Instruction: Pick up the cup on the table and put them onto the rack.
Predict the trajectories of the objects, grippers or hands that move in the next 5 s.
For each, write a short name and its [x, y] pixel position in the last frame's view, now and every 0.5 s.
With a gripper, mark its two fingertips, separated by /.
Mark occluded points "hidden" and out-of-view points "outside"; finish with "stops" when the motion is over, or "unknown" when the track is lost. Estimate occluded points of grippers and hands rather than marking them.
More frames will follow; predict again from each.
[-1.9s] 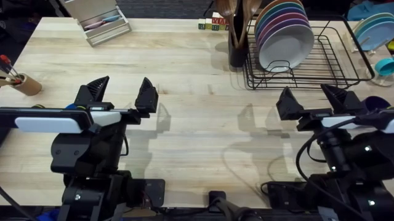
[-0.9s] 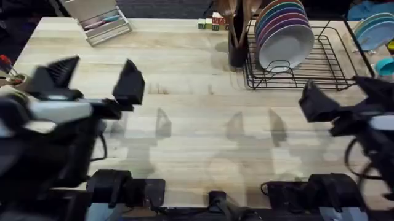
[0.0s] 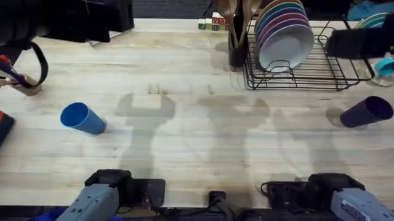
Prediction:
dark purple cup: [366, 112] [366, 112] [366, 112] [366, 112] [366, 112] [366, 112] [366, 112] [366, 112] [366, 112] [363, 111] [376, 98]
robot's right gripper: [331, 39]/[379, 38] [341, 48]/[392, 51] [383, 55]/outside [385, 58]/outside [387, 69]/outside [365, 78]/outside [350, 86]/[390, 97] [338, 93]/[373, 104] [336, 98]/[362, 106] [352, 103]/[352, 103] [366, 105]/[366, 105]

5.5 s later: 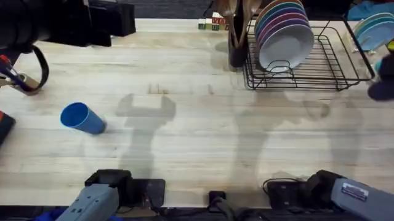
dark purple cup: [388, 85] [336, 49] [297, 42] [268, 56] [261, 65] [259, 68] [259, 68] [260, 68] stops
robot's right gripper: [390, 75]/[390, 75] [320, 29]/[320, 29] [281, 44]/[282, 44] [260, 58]/[261, 58] [255, 65]/[255, 65] [253, 67]/[254, 67] [252, 67]/[257, 65] [252, 65]/[259, 62] [261, 56]/[269, 52] [275, 60]/[311, 45] [288, 66]/[327, 49]

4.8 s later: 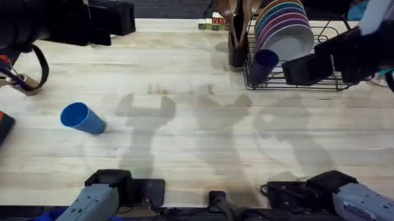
blue cup: [83, 118] [83, 118] [83, 118] [83, 118] [83, 118] [83, 118] [83, 118] [83, 117] [84, 116] [107, 92] [135, 60]
robot's left gripper: [67, 5]/[120, 13] [64, 43]/[113, 39] [46, 71]/[95, 57] [17, 90]/[66, 67] [41, 100]/[83, 80] [66, 106]/[100, 88] [76, 111]/[107, 95] [87, 111]/[106, 102] [95, 106]/[96, 106] [100, 83]/[100, 83] [147, 53]/[147, 53]
robot's right gripper: [286, 65]/[326, 48] [288, 66]/[327, 49] [288, 66]/[327, 49] [287, 59]/[327, 41] [292, 57]/[334, 40] [292, 57]/[334, 40] [292, 57]/[334, 40] [292, 57]/[334, 40] [292, 57]/[334, 40] [298, 56]/[343, 38] [306, 55]/[355, 39]

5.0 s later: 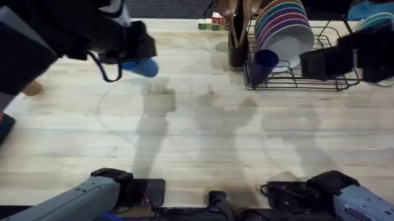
blue cup: [135, 60] [181, 42] [224, 30] [244, 35] [264, 40] [267, 49] [265, 54] [265, 55] [265, 60] stops
robot's left gripper: [147, 53]/[147, 53] [200, 36]/[200, 36] [238, 25]/[238, 25] [274, 31]/[274, 31] [281, 34]/[281, 34] [279, 42]/[279, 42] [277, 46]/[277, 46] [277, 46]/[277, 46] [273, 44]/[281, 48] [257, 42]/[275, 52] [215, 19]/[251, 34]
robot's right gripper: [306, 55]/[355, 39] [324, 71]/[377, 59] [328, 76]/[384, 67] [338, 79]/outside [342, 80]/outside stops

